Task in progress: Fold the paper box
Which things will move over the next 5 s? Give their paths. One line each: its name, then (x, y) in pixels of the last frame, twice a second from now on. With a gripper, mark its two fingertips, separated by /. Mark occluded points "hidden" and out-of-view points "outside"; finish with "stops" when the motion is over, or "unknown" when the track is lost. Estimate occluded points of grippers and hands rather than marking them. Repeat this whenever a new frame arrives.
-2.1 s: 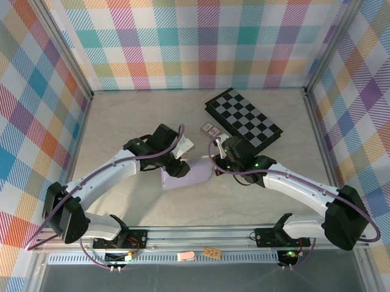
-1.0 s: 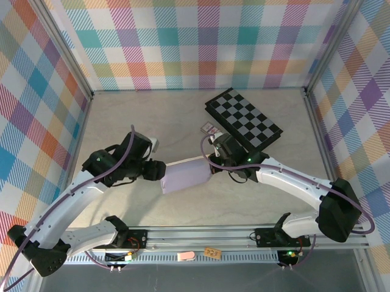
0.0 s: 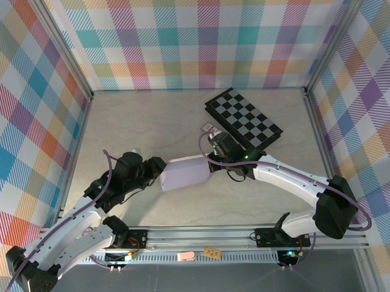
robot's left gripper: (159, 170)/(164, 163) (158, 174)/(163, 168) (161, 173)/(162, 172) (158, 175)/(163, 171) (151, 169)/(159, 165) (148, 168)/(158, 166) (152, 165)/(160, 166) (154, 166)/(159, 166) (155, 166)/(159, 167) (157, 163)/(160, 163) (159, 163)/(159, 163)

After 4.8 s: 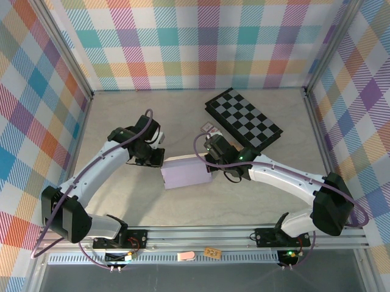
lavender paper box: (186, 172) (186, 172) (186, 172) (187, 172) (188, 173) (189, 176) (192, 179) (194, 179) stops
robot's left gripper: (158, 163)/(159, 163) (160, 164)/(160, 164) (161, 162)/(161, 162) (161, 164)/(161, 164) (162, 166)/(162, 166) (162, 171)/(162, 171) (165, 171)/(165, 171) (167, 172)/(167, 172) (168, 172)/(168, 172) (168, 172)/(168, 172) (165, 177)/(169, 176)
robot's right gripper: (211, 158)/(211, 158) (211, 158)/(211, 158) (211, 158)/(211, 158) (211, 158)/(211, 158) (211, 158)/(211, 158) (211, 164)/(219, 162) (206, 175)/(218, 175) (214, 158)/(228, 170) (214, 164)/(221, 182) (216, 168)/(218, 178) (216, 169)/(218, 177)

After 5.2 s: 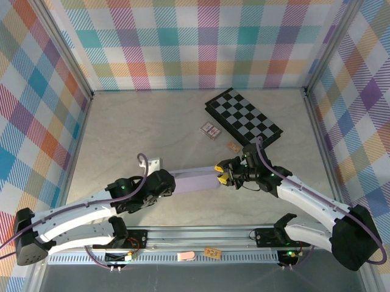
lavender paper box: (195, 180) (195, 180) (194, 180) (194, 179) (194, 178) (194, 178) (194, 178) (197, 177) (202, 176) stops
robot's left gripper: (161, 181)/(171, 180) (154, 185)/(162, 174) (167, 184)/(169, 172) (166, 180)/(167, 169) (169, 176)/(169, 170) (170, 177)/(170, 173) (170, 177)/(170, 175) (171, 173)/(171, 172) (178, 174)/(178, 174) (179, 174)/(179, 174) (176, 179)/(177, 175)
robot's right gripper: (216, 170)/(218, 176) (215, 169)/(218, 176) (216, 170)/(218, 176) (216, 170)/(218, 176) (216, 170)/(218, 175) (216, 171)/(218, 175) (217, 174)/(218, 176) (217, 170)/(218, 172) (215, 171)/(224, 185) (207, 164)/(215, 182) (209, 169)/(213, 178)

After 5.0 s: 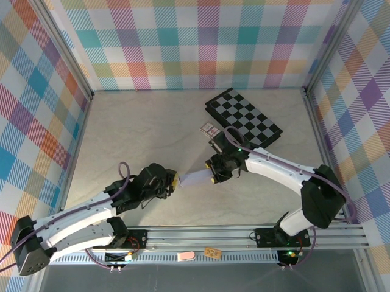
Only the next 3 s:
lavender paper box: (200, 175) (190, 167) stops
robot's left gripper: (176, 180)/(176, 175) (152, 172)/(153, 165) (145, 165)/(152, 156) (118, 151)/(139, 140) (111, 166)/(134, 163) (123, 153)/(144, 151) (126, 145)/(146, 144)
robot's right gripper: (209, 169)/(213, 178) (197, 160)/(201, 169) (218, 147)/(232, 164) (260, 142)/(284, 148) (261, 157)/(284, 158) (258, 145)/(279, 145) (258, 141)/(278, 142)

